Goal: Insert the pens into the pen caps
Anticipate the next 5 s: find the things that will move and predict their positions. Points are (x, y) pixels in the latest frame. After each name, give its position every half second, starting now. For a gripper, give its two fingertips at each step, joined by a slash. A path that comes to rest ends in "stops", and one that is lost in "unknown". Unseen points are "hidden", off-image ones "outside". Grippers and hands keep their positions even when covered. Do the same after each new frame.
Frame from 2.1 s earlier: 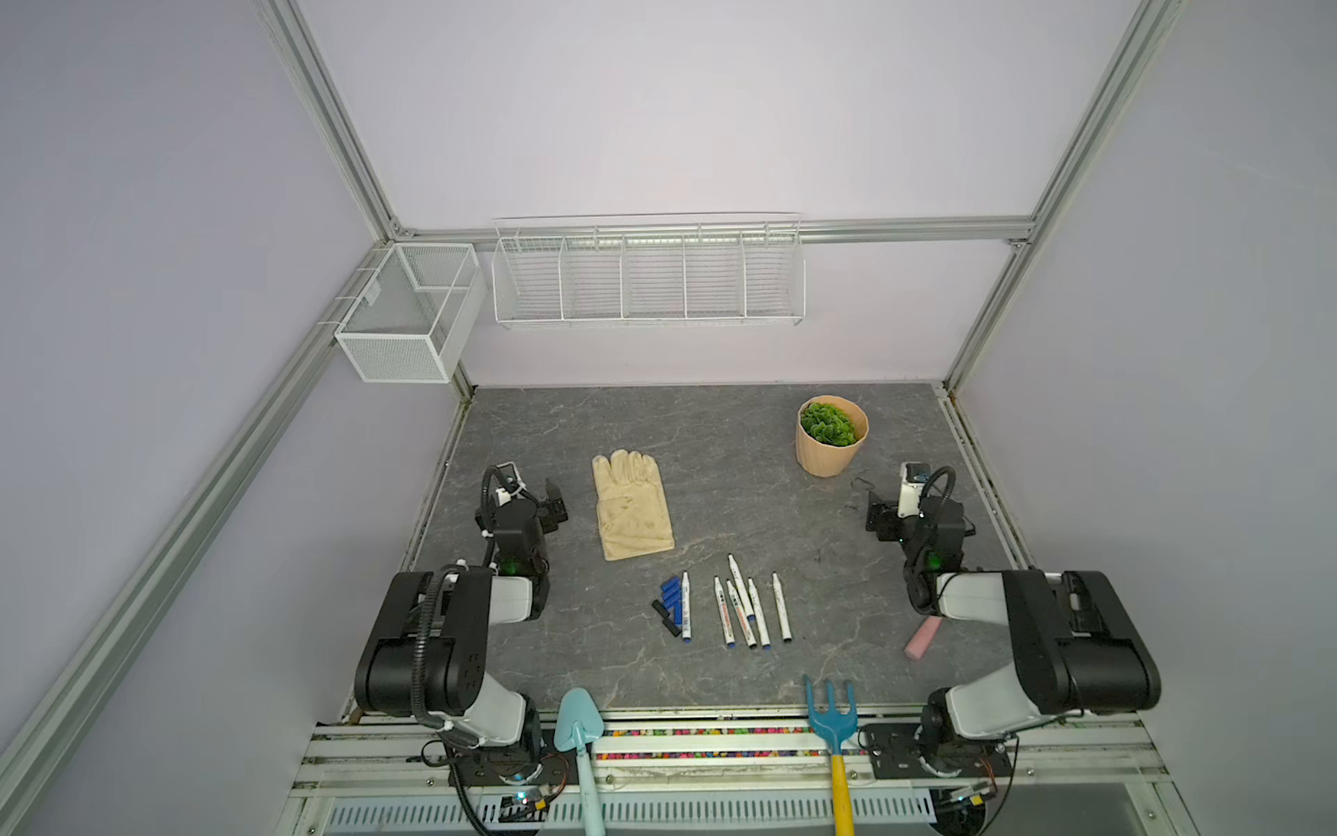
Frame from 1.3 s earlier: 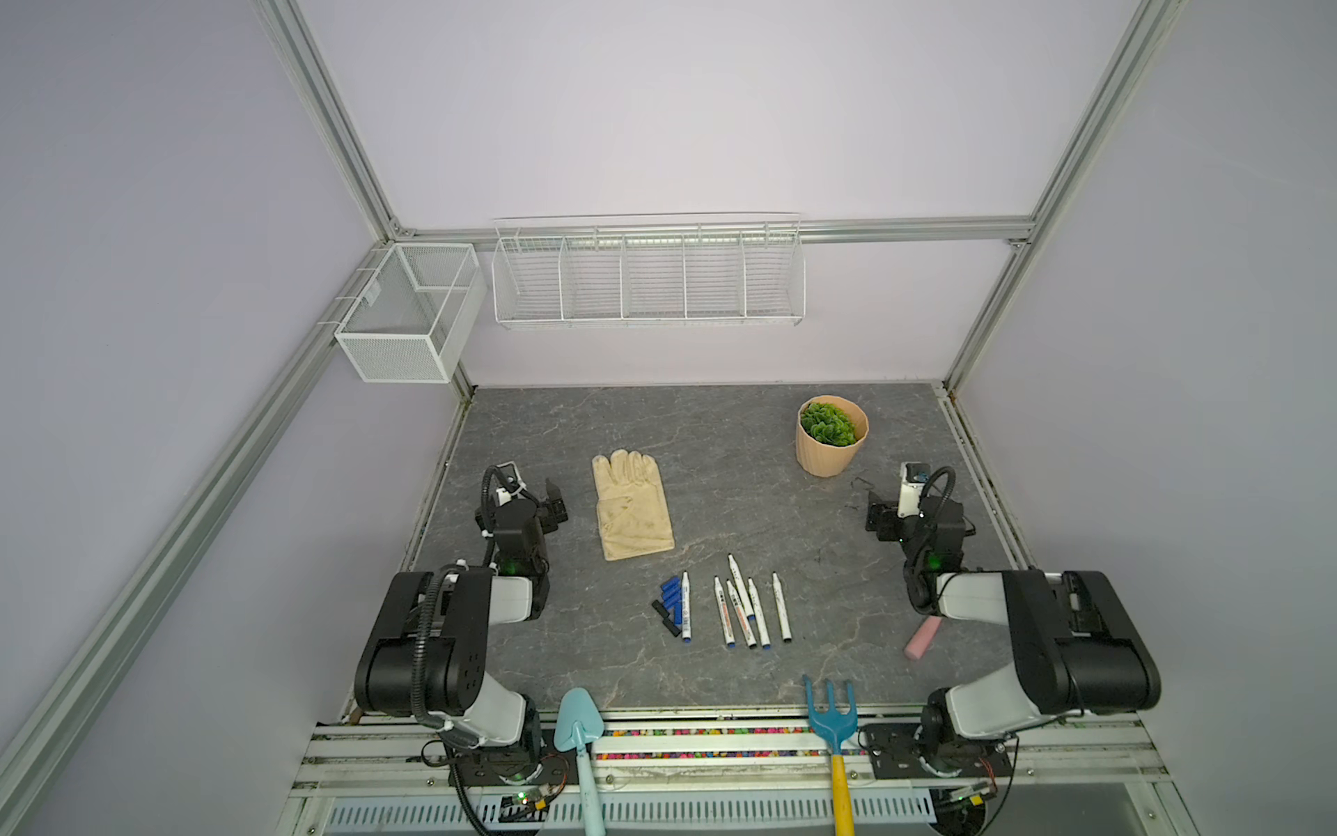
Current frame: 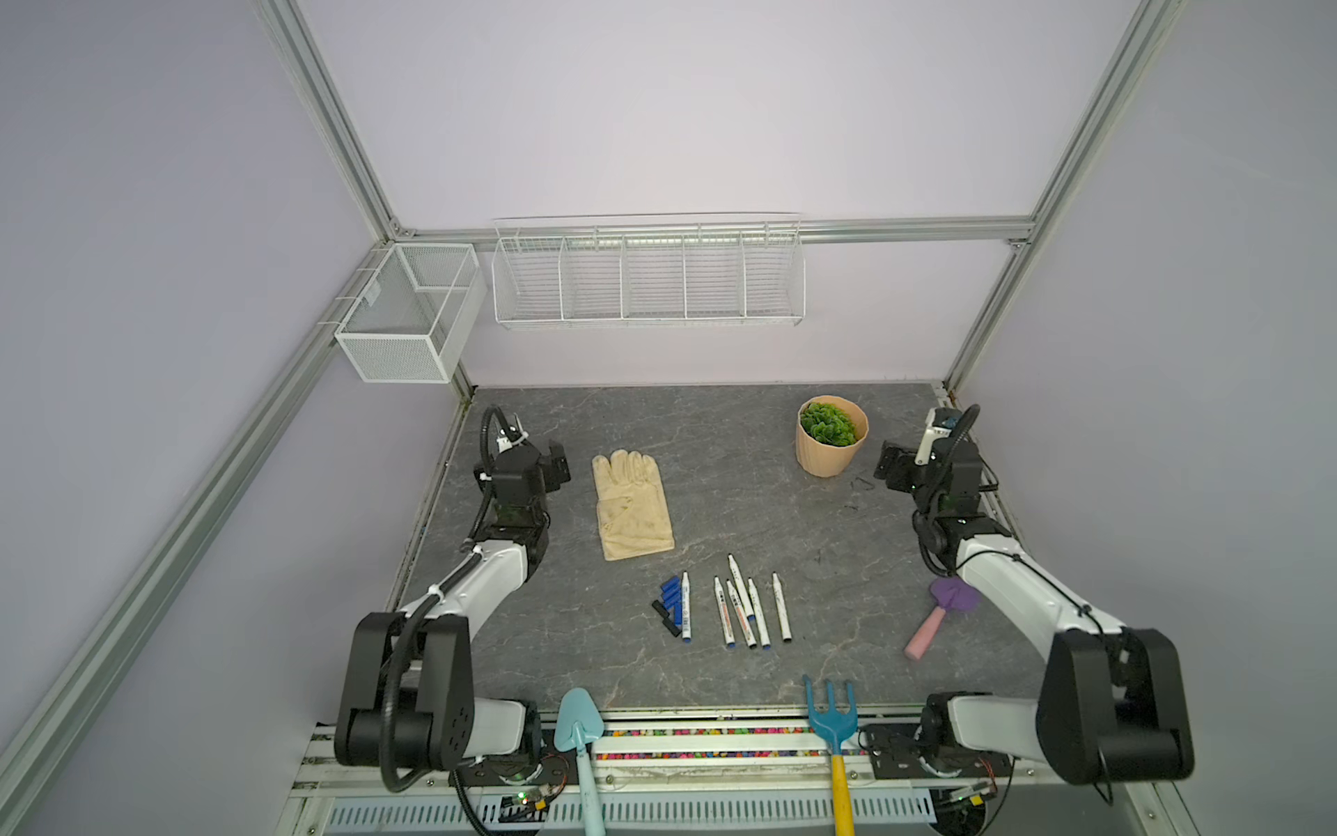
white marker pen: (685, 606) hidden hidden hidden hidden hidden hidden hidden (696, 543) (703, 534) (707, 530)
left gripper: (520, 445)/(558, 445) (583, 506)/(617, 511) (646, 566)/(676, 577) (693, 615)/(720, 630) (681, 619)/(708, 635) (677, 623)/(702, 637) (683, 625)/(691, 627) (683, 623)/(691, 625) (689, 562)/(700, 562) (697, 555)/(709, 555) (701, 551)/(714, 551)
right gripper: (884, 445)/(919, 445) (852, 481)/(874, 469) (821, 517)/(830, 493) (796, 546)/(794, 512) (794, 550)/(792, 514) (796, 550)/(792, 516) (796, 552)/(794, 516) (798, 550)/(796, 514) (775, 535)/(750, 504) (742, 543)/(716, 519) (726, 542)/(702, 524)

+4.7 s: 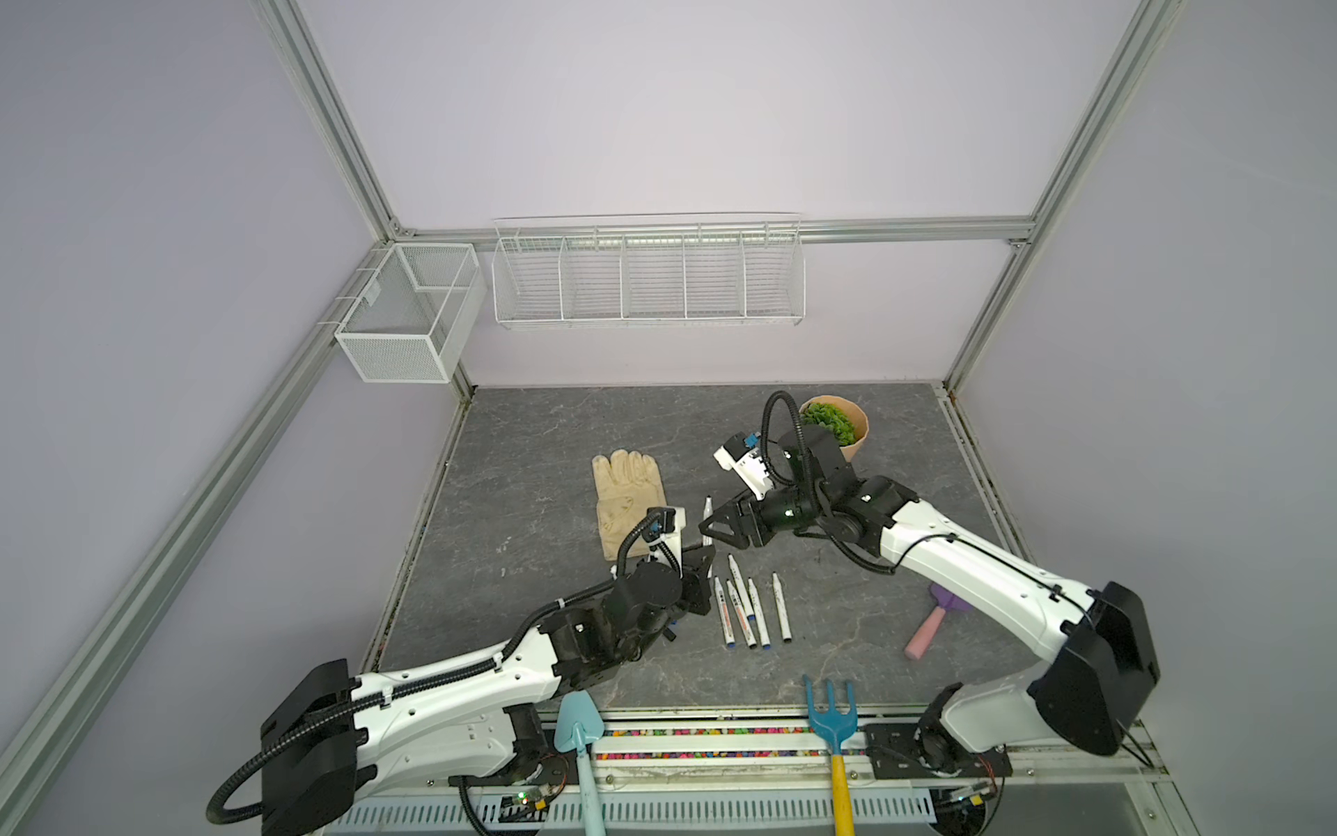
white marker pen: (706, 531) (708, 530) (709, 529) (710, 529) (712, 527) (685, 533) (625, 550) (595, 564) stops
left gripper: (700, 552)/(712, 552) (702, 550)/(715, 550) (704, 549)/(718, 549) (706, 547)/(721, 547) (708, 542)/(721, 542) (682, 544)/(695, 543) (625, 561)/(636, 558) (598, 577)/(608, 573) stops
right gripper: (729, 545)/(702, 525) (724, 540)/(703, 523) (719, 535)/(703, 522) (714, 531)/(705, 520) (714, 529)/(707, 519) (724, 544)/(704, 531) (707, 596)/(679, 576) (685, 627)/(664, 606) stops

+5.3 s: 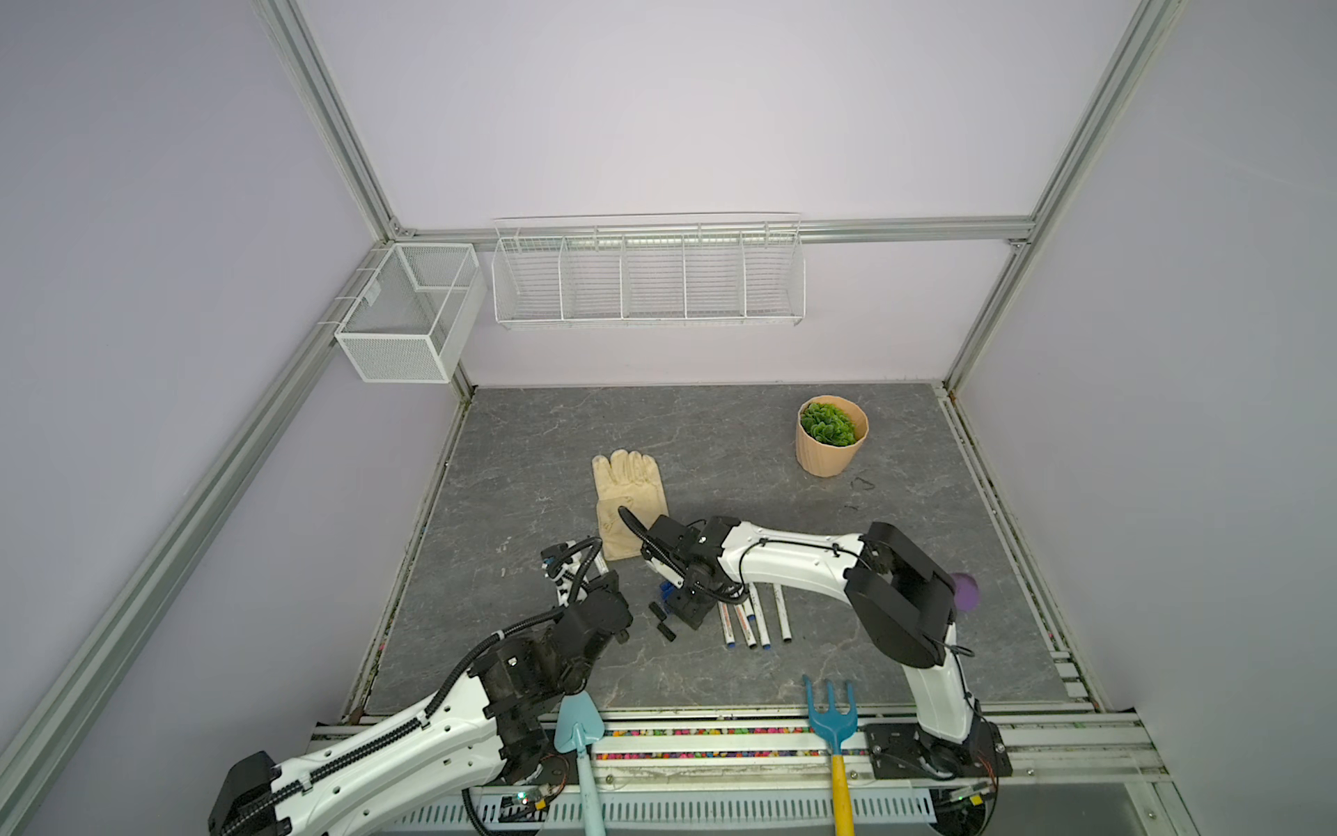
white marker pen: (604, 566) (606, 567) (609, 568) (610, 568) (610, 568) (621, 569) (664, 573) (707, 573) (711, 568) stops
blue pen cap: (673, 600) (674, 599) (676, 598) (677, 598) hidden hidden hidden (724, 530) (718, 529) stops
left gripper: (604, 579)/(614, 575) (606, 580)/(617, 576) (609, 581)/(619, 576) (610, 581)/(621, 577) (610, 581)/(621, 577) (620, 583)/(631, 579) (661, 586)/(674, 586) (701, 585)/(714, 586) (705, 580)/(717, 581) stops
right gripper: (687, 619)/(671, 602) (689, 616)/(674, 601) (691, 614)/(677, 600) (690, 611)/(679, 600) (687, 607)/(679, 599) (701, 591)/(692, 583) (722, 553)/(715, 543) (722, 526)/(716, 516) stops

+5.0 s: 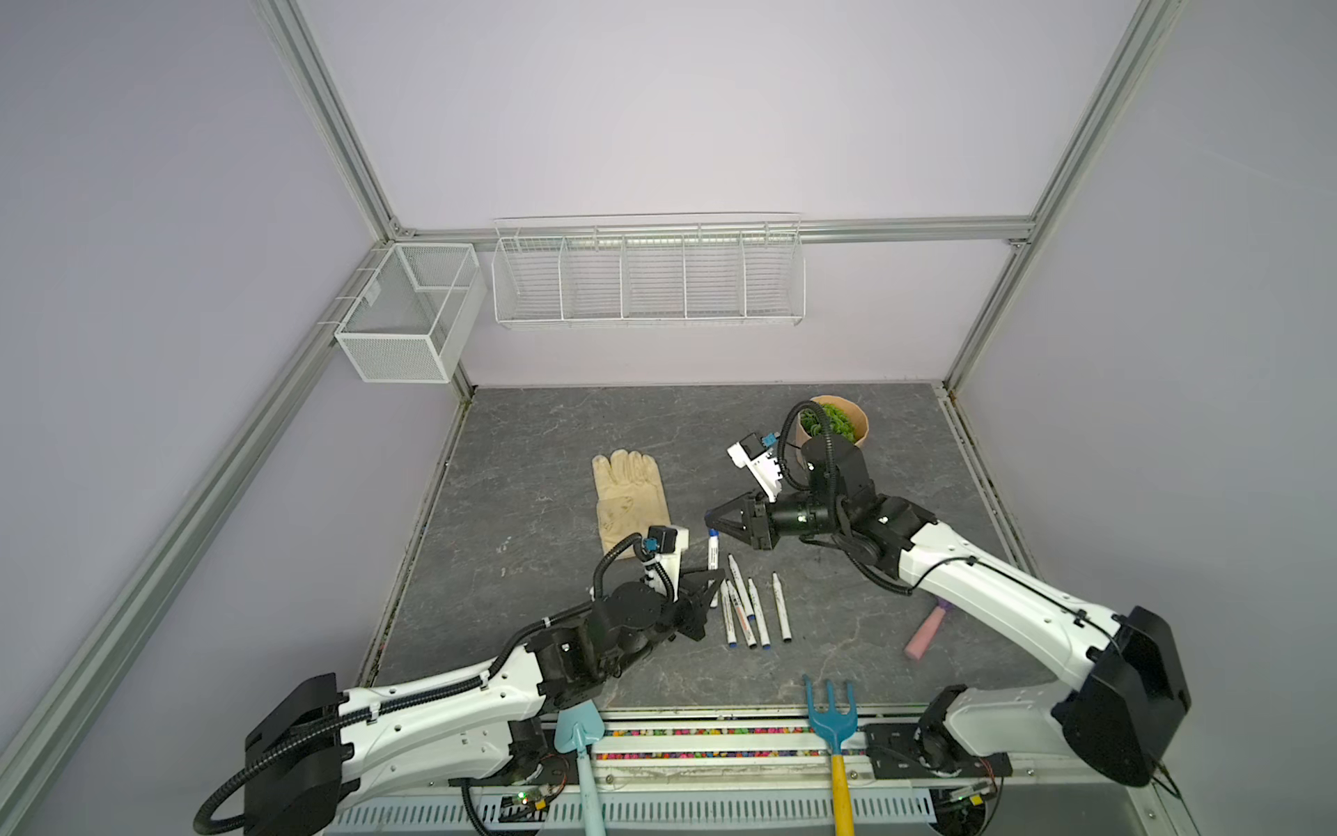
right gripper: (712, 525)/(706, 516) (719, 533)/(712, 525) (725, 541)/(719, 533) (729, 544)/(732, 528) (723, 542)/(724, 521) (714, 536)/(703, 522) stops

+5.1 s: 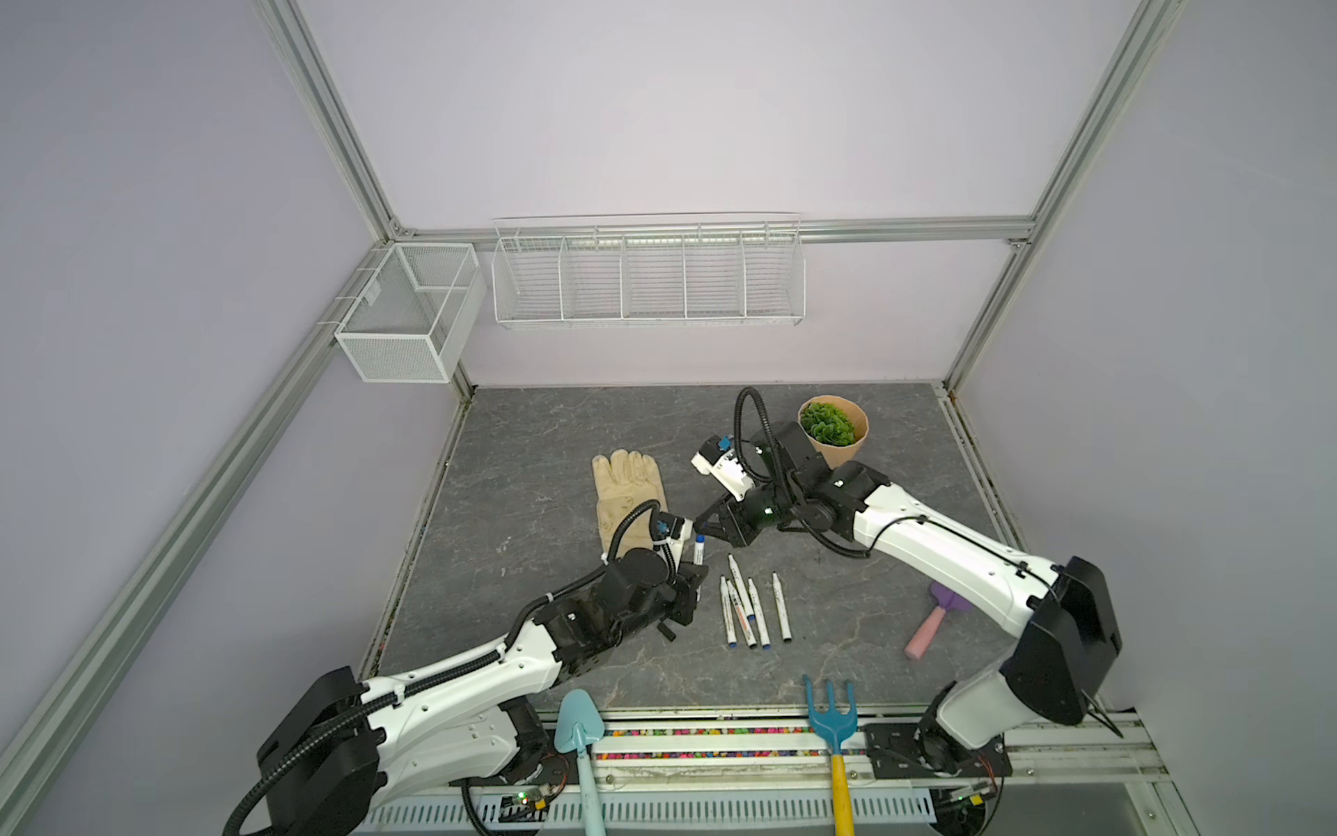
white marker pen: (698, 564) (699, 563) (687, 513) hidden hidden (648, 516) hidden (648, 516) stops
blue pen cap: (700, 533) (701, 531) (678, 480) hidden hidden hidden hidden (639, 493) stops
left gripper: (691, 571)/(704, 571) (693, 569)/(705, 570) (682, 519)/(694, 516) (665, 504)/(677, 501) (646, 522)/(656, 520) (647, 537)/(670, 536) (674, 574)/(696, 578) (714, 624)/(735, 632) (719, 627)/(742, 633) stops
right gripper: (702, 531)/(696, 522) (704, 529)/(697, 522) (751, 539)/(728, 527) (777, 545)/(747, 531) (781, 548)/(752, 535) (780, 549)/(751, 538) (777, 556)/(748, 544) (776, 565)/(751, 553) (781, 560)/(754, 548) stops

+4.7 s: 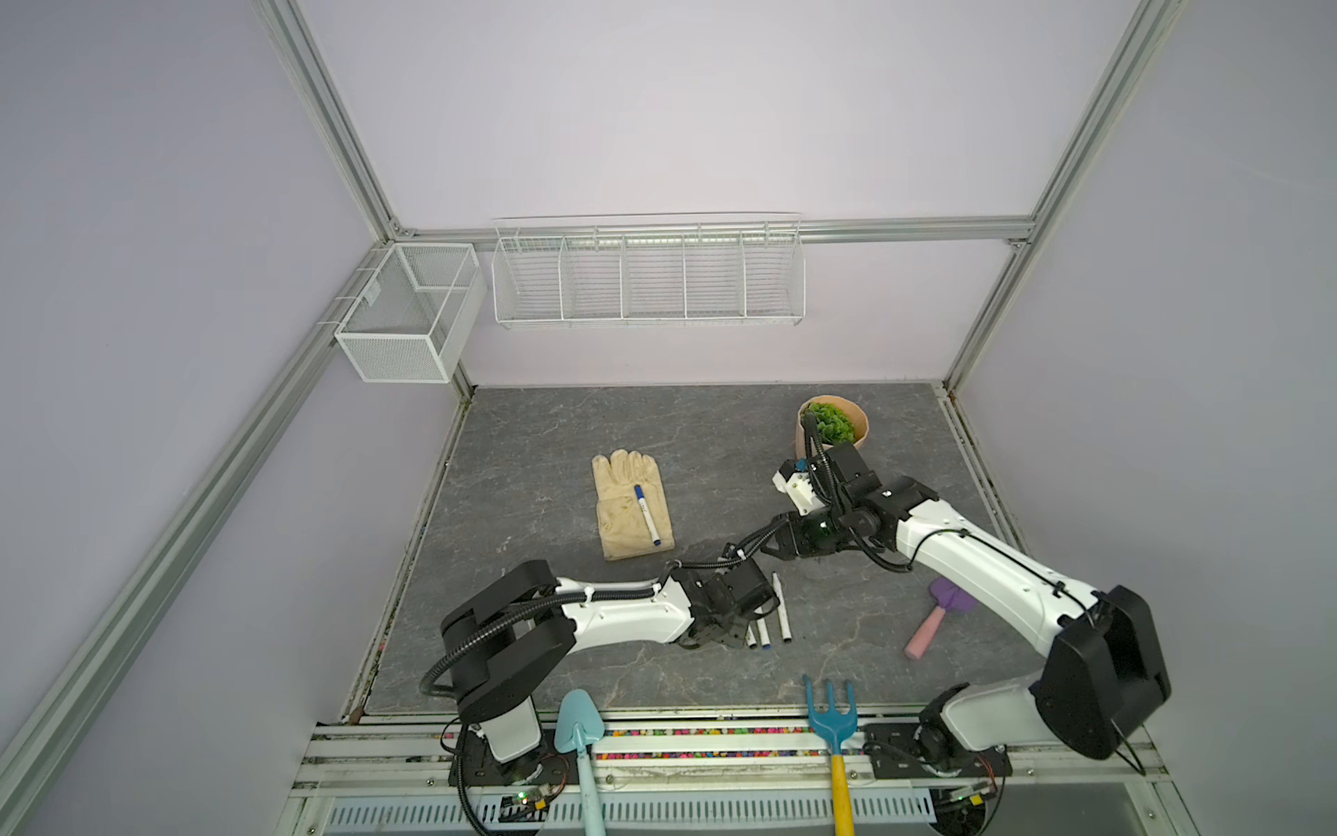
white marker pen: hidden hidden hidden (727, 562) (734, 554) (734, 548) (733, 548) (687, 550) (600, 570) (563, 581) (560, 583)
left gripper: (725, 631)/(735, 633) (723, 630)/(734, 632) (717, 628)/(727, 630) (718, 588)/(730, 590) (727, 567)/(740, 569) (729, 561)/(742, 563) (731, 560)/(744, 560) (685, 563)/(699, 562) (602, 581)/(614, 576) (570, 594)/(580, 588) (568, 598)/(579, 591)
right gripper: (788, 558)/(760, 545) (789, 558)/(762, 545) (790, 558)/(762, 545) (772, 558)/(743, 545) (757, 553)/(729, 540) (749, 550)/(724, 538) (748, 550)/(723, 537) (746, 557)/(717, 544) (711, 584)/(687, 566) (682, 603)/(662, 582) (676, 607)/(657, 586)

